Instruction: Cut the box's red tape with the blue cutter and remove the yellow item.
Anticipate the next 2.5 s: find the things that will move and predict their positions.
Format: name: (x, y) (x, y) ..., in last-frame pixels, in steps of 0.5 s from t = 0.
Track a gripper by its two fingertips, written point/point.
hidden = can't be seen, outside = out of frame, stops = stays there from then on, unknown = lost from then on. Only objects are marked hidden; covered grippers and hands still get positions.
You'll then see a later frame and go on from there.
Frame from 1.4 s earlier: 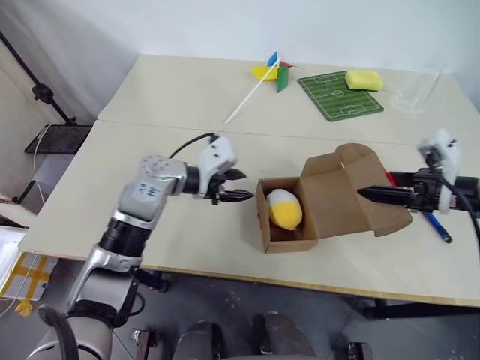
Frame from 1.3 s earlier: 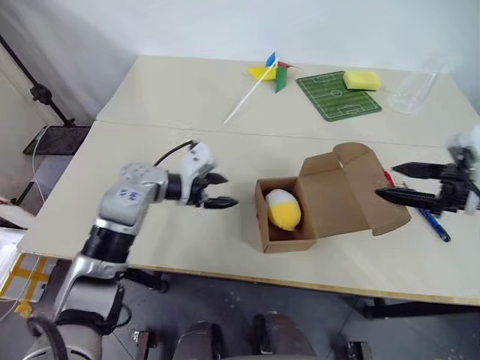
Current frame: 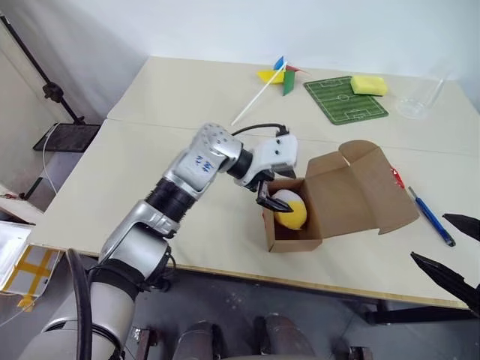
yellow and white plush toy: (289, 209) (291, 208) (302, 159) (222, 158) (166, 178) (180, 206)
brown cardboard box: (337, 197) (337, 197) (342, 189) (353, 191) (357, 194) (349, 194)
left gripper: (293, 211)/(296, 178) (294, 218)/(297, 197) (307, 160)/(301, 146) (229, 157)/(216, 147) (160, 177)/(144, 167) (142, 207)/(123, 191)
right gripper: (410, 253)/(442, 215) (409, 256)/(446, 221) (383, 244)/(416, 208) (337, 235)/(358, 196) (313, 233)/(327, 192) (329, 238)/(344, 200)

